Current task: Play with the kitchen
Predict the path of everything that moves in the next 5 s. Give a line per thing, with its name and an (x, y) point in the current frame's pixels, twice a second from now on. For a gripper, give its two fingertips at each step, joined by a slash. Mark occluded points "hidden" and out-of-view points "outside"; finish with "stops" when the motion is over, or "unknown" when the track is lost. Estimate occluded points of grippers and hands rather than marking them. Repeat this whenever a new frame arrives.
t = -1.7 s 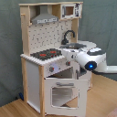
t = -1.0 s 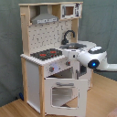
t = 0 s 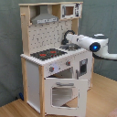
gripper: (71, 35)/(79, 38) (73, 31)/(80, 35) (74, 28)/(81, 34) (75, 28)/(82, 34) (76, 28)/(82, 35) (75, 32)/(81, 40) (75, 35)/(79, 43) (74, 35)/(77, 43) (72, 35)/(74, 44) (72, 37)/(73, 45) (73, 39)/(73, 46)

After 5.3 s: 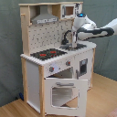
small metal pot: (72, 48) (72, 48) (72, 48) (72, 48) (72, 48) (72, 48) (71, 48) (70, 46) (70, 45) (67, 42) (63, 39)
gripper: (73, 41)/(73, 47) (74, 44)/(73, 49) (74, 47)/(73, 51) (73, 48)/(72, 52) (72, 48)/(72, 52) (72, 49)/(71, 53) (71, 50)/(71, 54) (71, 52)/(71, 52) (70, 48)/(70, 48) (69, 44)/(69, 44) (65, 43)/(65, 43)

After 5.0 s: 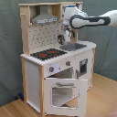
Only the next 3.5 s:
small metal pot: (63, 39) (57, 41) (53, 42) (50, 43) (47, 44) (45, 45) (45, 47) (46, 50)
gripper: (65, 43)/(65, 43) (60, 45)/(60, 45) (56, 46)/(56, 46) (53, 47)/(53, 47) (50, 48)/(50, 48) (48, 49)/(48, 49) (49, 51)/(49, 51) (51, 53)/(51, 53)

